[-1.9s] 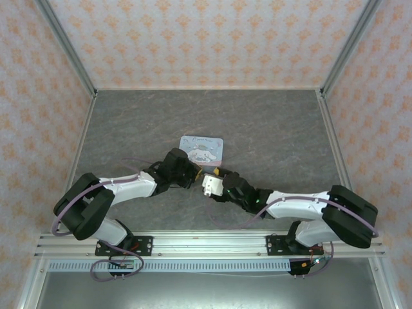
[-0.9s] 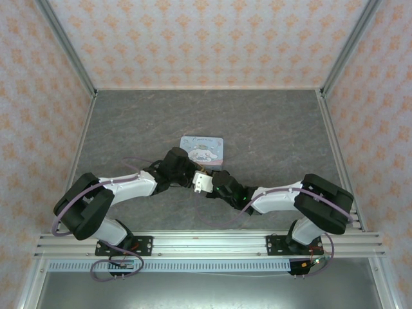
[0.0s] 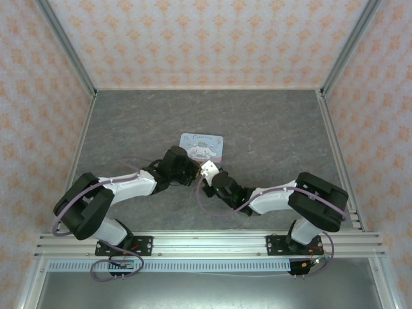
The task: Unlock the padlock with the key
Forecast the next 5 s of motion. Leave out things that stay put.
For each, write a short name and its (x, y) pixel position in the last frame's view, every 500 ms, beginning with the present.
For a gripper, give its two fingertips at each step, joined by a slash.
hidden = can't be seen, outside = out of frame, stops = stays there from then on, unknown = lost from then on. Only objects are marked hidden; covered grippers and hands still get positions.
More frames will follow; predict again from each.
light blue cartoon tin box: (201, 151) (200, 151) (200, 151) (200, 151) (200, 151) (198, 152) (197, 153) (195, 154) (193, 154) stops
robot's left gripper: (201, 169)/(201, 168) (196, 171)/(200, 165) (172, 167)/(181, 151) (172, 150)/(185, 140) (175, 151)/(188, 144) (175, 158)/(186, 150) (177, 168)/(188, 158) (176, 171)/(187, 161) (154, 164)/(171, 151) (164, 142)/(183, 136) (173, 145)/(187, 142)
robot's right gripper: (203, 172)/(203, 172) (204, 174)/(204, 174) (204, 175)/(204, 175) (204, 175)/(204, 175) (204, 174)/(204, 174) (210, 174)/(210, 174) (210, 172)/(210, 172) (211, 174)/(213, 176) (211, 166)/(220, 170) (203, 162)/(212, 166) (201, 158)/(210, 163)

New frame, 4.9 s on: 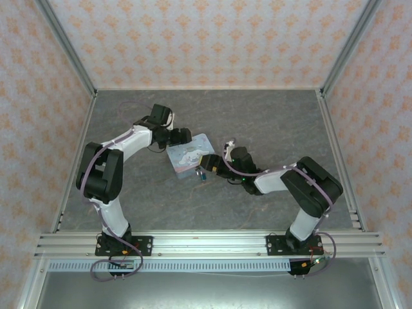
robot's left gripper: (173, 143)/(189, 140) (170, 152)/(185, 148) stops
robot's right gripper: (200, 160)/(210, 165) (206, 157)/(216, 159) (210, 169)/(218, 169) (207, 170)/(210, 170) (208, 170)/(209, 171) (208, 172)/(210, 172) (206, 171)/(208, 171) (207, 170)/(207, 170) (209, 168)/(209, 168) (210, 165)/(212, 166) (208, 165)/(212, 167)

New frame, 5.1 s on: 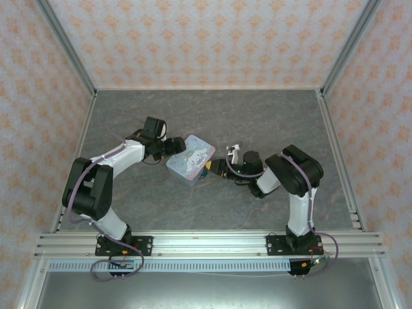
robot's right gripper: (207, 165)/(211, 166) (203, 166)/(206, 168) (203, 169)/(206, 169) (200, 172)/(204, 173) (200, 173)/(202, 173) (201, 173)/(201, 173) (201, 173)/(204, 174) (198, 173)/(201, 174) (199, 175)/(200, 175) (203, 175)/(203, 175) (208, 165)/(208, 165)

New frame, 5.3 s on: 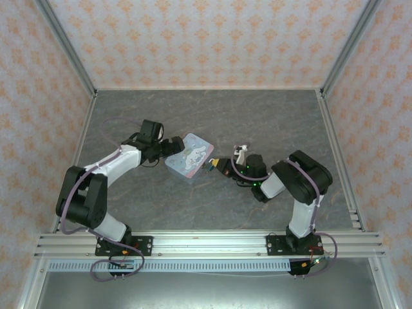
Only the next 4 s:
small teal padlock: (212, 167) (225, 171) (236, 196) (237, 200) stops
small metal key: (209, 172) (223, 176) (235, 201) (236, 206) stops
robot's left gripper: (162, 153)/(181, 146) (142, 145)/(162, 137) (132, 150)/(154, 142) (127, 150)/(149, 141) (114, 147)/(138, 140) (116, 151)/(141, 147) (121, 147)/(144, 145) (123, 142)/(146, 141) (124, 143)/(147, 141)
robot's right gripper: (214, 162)/(214, 162) (226, 166)/(226, 166) (237, 192)/(237, 192) (237, 173)/(250, 172) (274, 152)/(299, 154) (278, 151)/(300, 154) (272, 147)/(293, 149) (278, 140)/(299, 144) (278, 140)/(299, 144)

